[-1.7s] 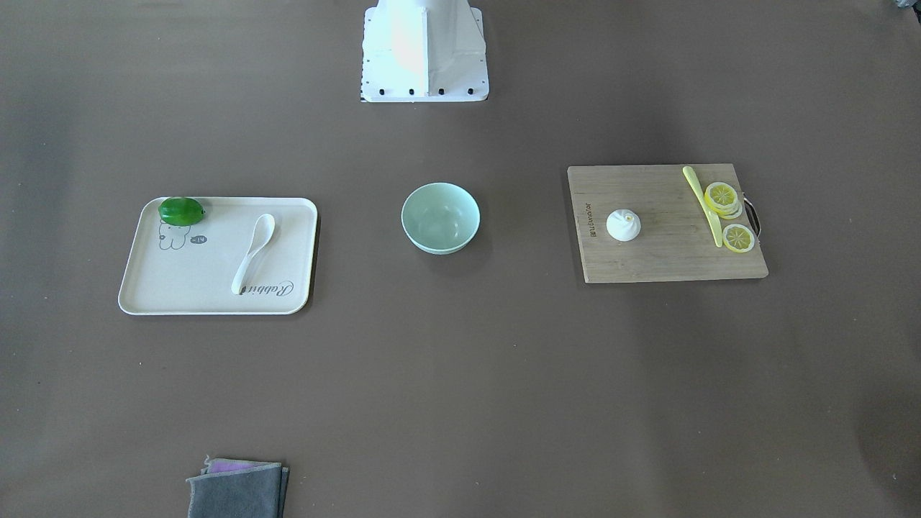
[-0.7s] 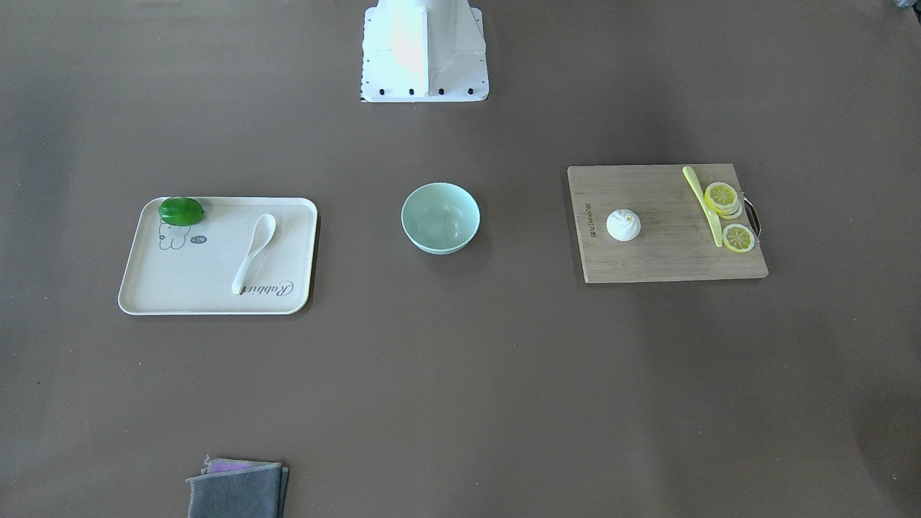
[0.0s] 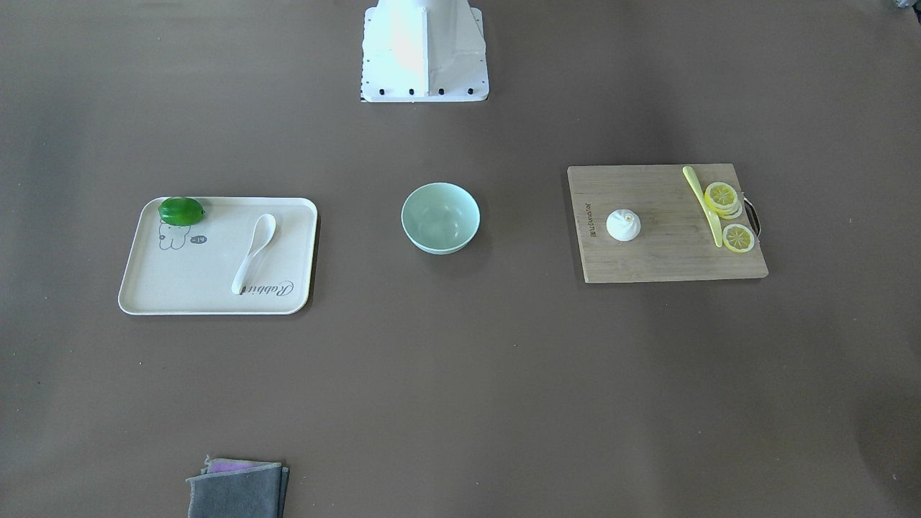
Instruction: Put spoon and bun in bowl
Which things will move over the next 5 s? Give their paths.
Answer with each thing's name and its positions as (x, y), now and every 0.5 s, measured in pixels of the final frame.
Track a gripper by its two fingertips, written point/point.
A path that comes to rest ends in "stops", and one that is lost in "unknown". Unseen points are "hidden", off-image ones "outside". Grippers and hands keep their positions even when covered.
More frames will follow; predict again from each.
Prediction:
white ceramic spoon: (255, 252) (255, 252) (255, 252) (255, 252) (255, 252) (269, 251) (283, 250) (329, 245) (417, 235) (423, 235) (429, 235)
robot's left gripper: outside outside outside outside outside outside outside outside outside outside (827, 223)/(781, 215)
robot's right gripper: outside (25, 250)/outside (180, 253)/(129, 247) (247, 245)/(207, 239) (260, 256)/(234, 252) (264, 260)/(240, 256) (265, 262)/(256, 260) (336, 253)/(328, 251) (420, 247)/(412, 243) (433, 248)/(415, 241) (384, 223)/(337, 213)

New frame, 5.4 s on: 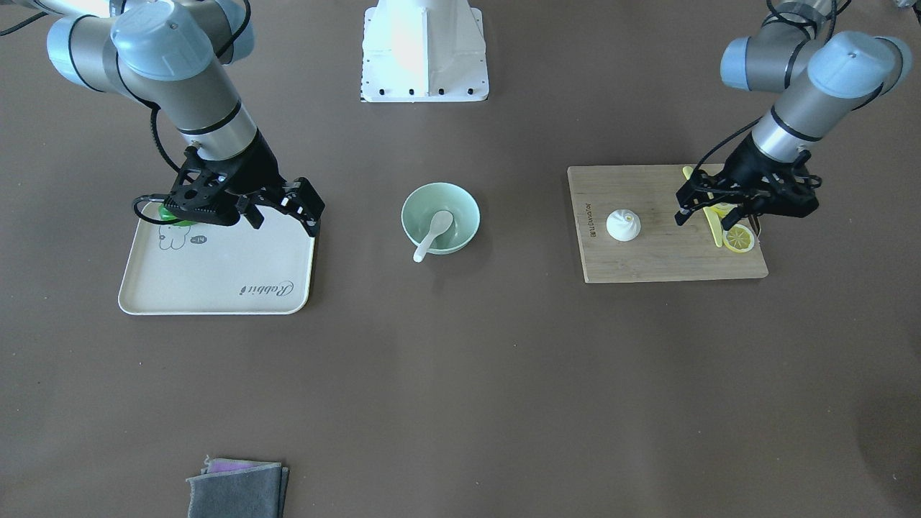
white steamed bun: (623, 224) (617, 224) (612, 224) (552, 215) (471, 203) (461, 211) (452, 219) stops
robot's left gripper: (726, 232)/(682, 226) (658, 232)/(618, 227) (632, 230)/(609, 228) (570, 227)/(562, 225) (480, 205)/(471, 203) (485, 203)/(442, 191) (586, 234)/(537, 221) (777, 253)/(723, 234) outside/(869, 197) outside outside
robot's right gripper: (315, 232)/(264, 225) (273, 245)/(221, 239) (263, 249)/(211, 242) (256, 252)/(204, 244) (230, 258)/(177, 250) (219, 260)/(166, 251) (181, 266)/(126, 257) (53, 274)/outside outside outside outside

